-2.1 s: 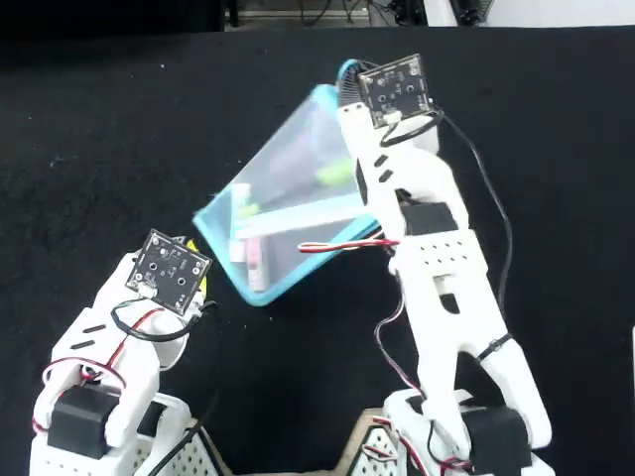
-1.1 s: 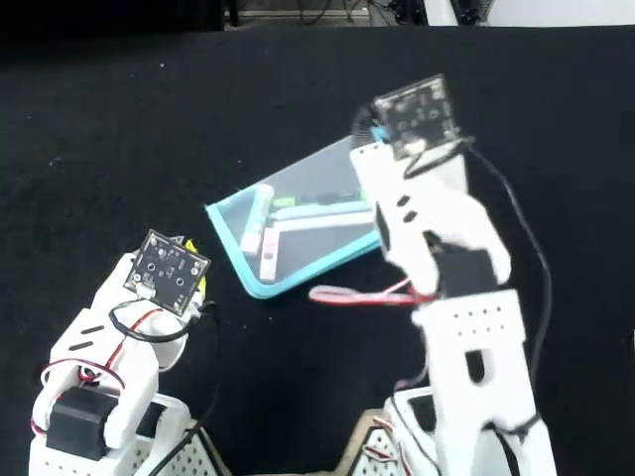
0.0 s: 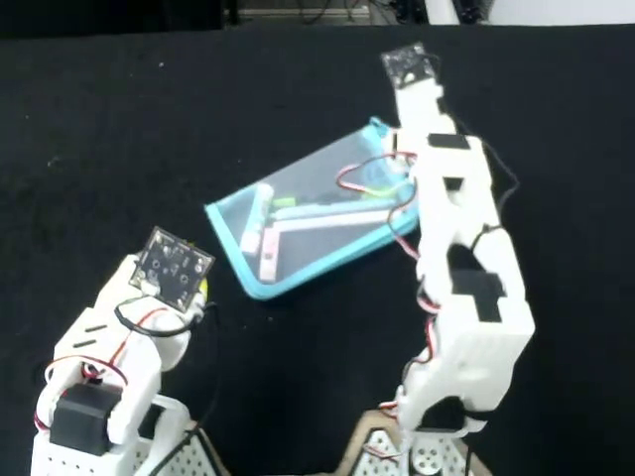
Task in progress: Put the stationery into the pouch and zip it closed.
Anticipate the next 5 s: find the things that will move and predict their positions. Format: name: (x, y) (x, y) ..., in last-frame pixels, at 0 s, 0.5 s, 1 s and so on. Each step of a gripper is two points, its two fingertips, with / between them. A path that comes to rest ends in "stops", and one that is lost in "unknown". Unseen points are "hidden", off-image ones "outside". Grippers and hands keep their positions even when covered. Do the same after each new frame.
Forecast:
clear pouch with blue zipper: (316, 210) (316, 210) (317, 208) (318, 202) (290, 203) (263, 205) (246, 206) (244, 206) (231, 188) (232, 183) (236, 183)
left gripper: (189, 250)/(195, 253) (189, 250)/(195, 253) (189, 250)/(195, 253) (187, 250)/(198, 253) (182, 249)/(209, 257) (176, 248)/(220, 260) (188, 247)/(240, 265) (226, 248)/(274, 272) (183, 234)/(237, 249) (191, 235)/(246, 252) (211, 233)/(266, 255)
right gripper: (395, 144)/(415, 138) (394, 146)/(406, 141) (397, 132)/(406, 129) (395, 99)/(405, 96) (334, 110)/(344, 103) (272, 120)/(284, 110) (235, 126)/(248, 114) stops

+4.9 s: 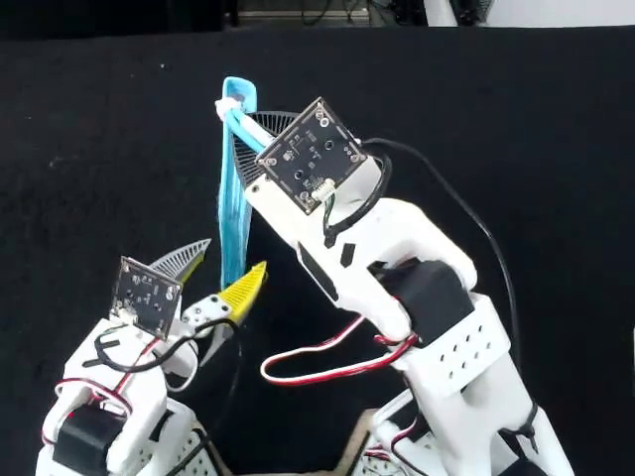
clear pouch with blue zipper: (236, 183) (232, 182) (227, 184) (231, 192) (234, 202) (233, 202) (233, 202) (232, 201) (231, 200) (227, 198) (232, 201)
left gripper: (211, 239)/(266, 262) (208, 219)/(251, 231) (201, 224)/(226, 225) (199, 241)/(217, 244) (199, 249)/(214, 255) stops
right gripper: (234, 126)/(247, 113) (234, 128)/(247, 115) (251, 123)/(265, 111) (298, 107)/(311, 98) (352, 101)/(363, 94) (387, 93)/(407, 84) (422, 86)/(450, 75) (400, 102)/(436, 86) (315, 149)/(358, 122) (259, 188)/(313, 150) (272, 197)/(325, 160)

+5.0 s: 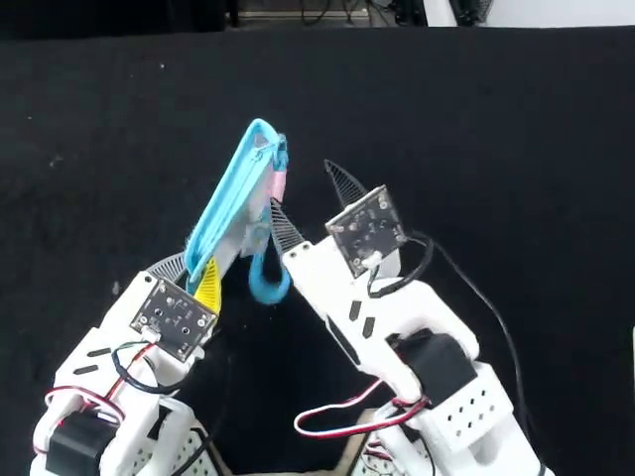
clear pouch with blue zipper: (232, 201) (232, 201) (221, 197) (219, 196) (222, 197) (232, 200) (241, 203) (242, 203) (233, 202) (209, 191) (77, 157)
left gripper: (199, 250)/(214, 256) (199, 250)/(214, 256) (195, 248)/(209, 254) (194, 248)/(209, 254) (195, 248)/(210, 254) (199, 248)/(214, 254) (203, 248)/(218, 255) (203, 248)/(218, 256) (194, 248)/(209, 256) (176, 243)/(192, 250) (68, 190)/(92, 190)
right gripper: (272, 197)/(325, 160) (269, 188)/(322, 152) (256, 172)/(308, 137) (256, 149)/(308, 111) (264, 134)/(311, 96) (290, 117)/(322, 92) (316, 100)/(333, 88) (319, 97)/(335, 86) (339, 135)/(351, 127) (359, 192)/(369, 187) (399, 265)/(409, 260)

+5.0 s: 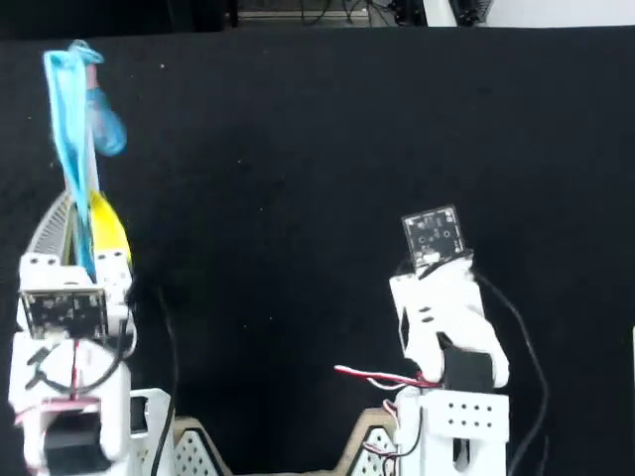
clear pouch with blue zipper: (77, 157) (167, 139) (196, 195) (215, 198) (232, 188) (239, 183) stops
left gripper: (68, 190)/(92, 190) (165, 148)/(183, 150) (224, 172)/(248, 186) (202, 170)/(232, 180) (160, 162)/(195, 163) (130, 188)/(160, 186) (108, 236)/(126, 235) (91, 277)/(99, 277) (94, 285)/(102, 285) (94, 285)/(102, 285) (127, 282)/(135, 283)
right gripper: (399, 265)/(409, 260) (396, 293)/(405, 288) (396, 293)/(405, 288) (396, 293)/(404, 288) (395, 294)/(404, 289) (396, 294)/(405, 289) (397, 293)/(406, 288) (398, 292)/(407, 287) (399, 290)/(408, 285) (388, 313)/(397, 308) (388, 313)/(397, 308)

